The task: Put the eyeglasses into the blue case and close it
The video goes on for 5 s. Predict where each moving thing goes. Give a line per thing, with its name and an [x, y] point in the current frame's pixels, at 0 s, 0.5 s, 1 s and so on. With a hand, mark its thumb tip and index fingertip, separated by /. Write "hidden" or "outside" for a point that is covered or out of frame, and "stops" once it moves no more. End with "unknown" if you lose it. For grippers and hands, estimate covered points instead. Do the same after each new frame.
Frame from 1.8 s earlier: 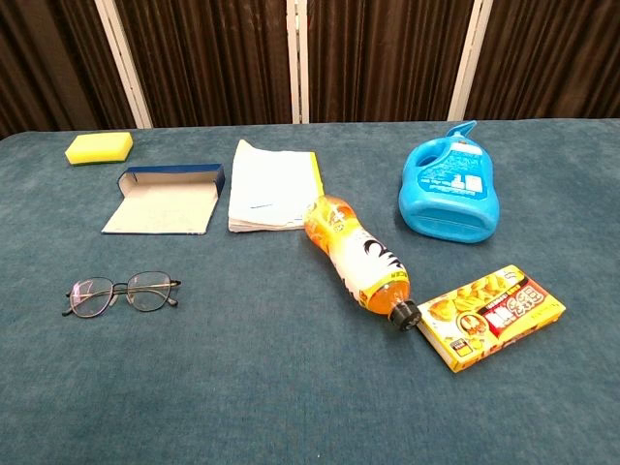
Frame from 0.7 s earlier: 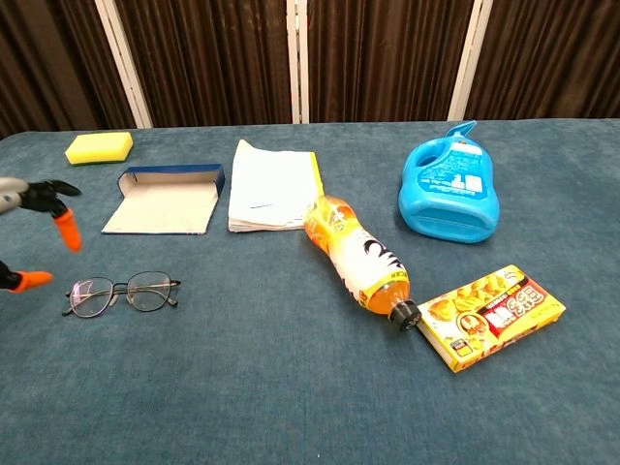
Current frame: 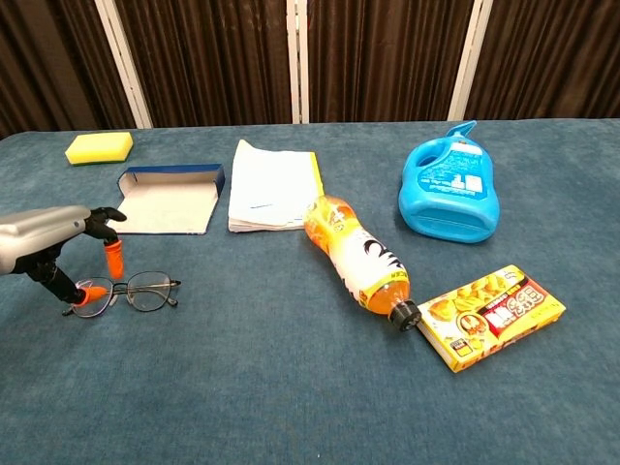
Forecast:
black wire-frame eyeglasses: [121, 294] [121, 294] [120, 287] [125, 250] [143, 195] [162, 187] [173, 189] [178, 196] stops
robot hand with orange fingertips: [106, 291]/[117, 277] [115, 292]/[122, 285] [115, 280]/[121, 278] [122, 241]/[126, 240] [142, 186]/[145, 185] [162, 178]/[164, 177] [172, 178]/[176, 178] [174, 175]/[183, 158] [159, 167]/[178, 145] [152, 187]/[174, 189] [168, 211]/[192, 209]

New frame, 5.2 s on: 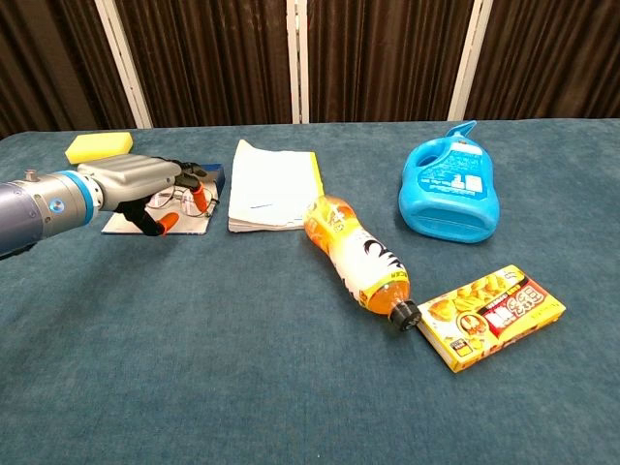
robot hand with orange fingertips: [177, 215]/[203, 210] [177, 210]/[201, 205] [160, 197]/[184, 192] [147, 201]/[170, 198] [155, 193]/[175, 190] [155, 191]/[174, 186] [157, 189]/[177, 183] [139, 228]/[162, 188] [141, 233]/[160, 197] [158, 236]/[175, 202] [160, 236]/[178, 203]

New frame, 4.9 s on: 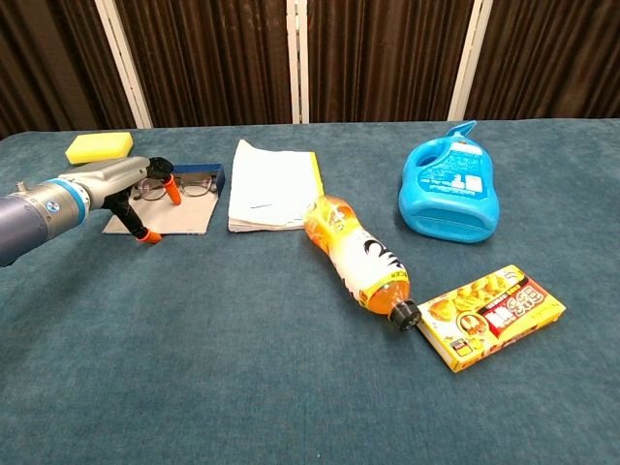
black wire-frame eyeglasses: [174, 186] [174, 186] [175, 185] [176, 180] [176, 179] [176, 182] [168, 193] [145, 207] [126, 216] hidden hidden
blue glasses case: [166, 199] [166, 199] [166, 197] [170, 186] [171, 183] [170, 186] [163, 193] [141, 205] [126, 217] [136, 221] [140, 224]
robot hand with orange fingertips: [160, 236]/[178, 203] [160, 236]/[179, 202] [159, 234]/[177, 200] [157, 203]/[176, 194] [160, 194]/[178, 190] [165, 193]/[175, 190] [154, 188]/[162, 187] [122, 188]/[132, 191] [108, 195]/[120, 201] [135, 202]/[145, 206] [150, 197]/[174, 170]

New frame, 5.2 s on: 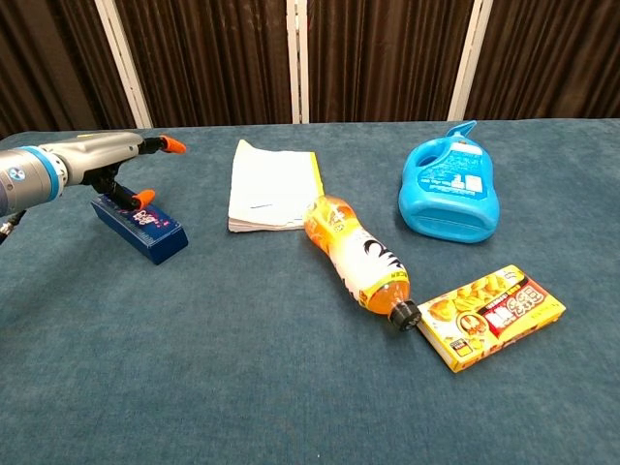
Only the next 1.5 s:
robot hand with orange fingertips: [153, 193]/[185, 149] [118, 231]/[170, 155] [126, 249]/[174, 186] [134, 249]/[157, 217]

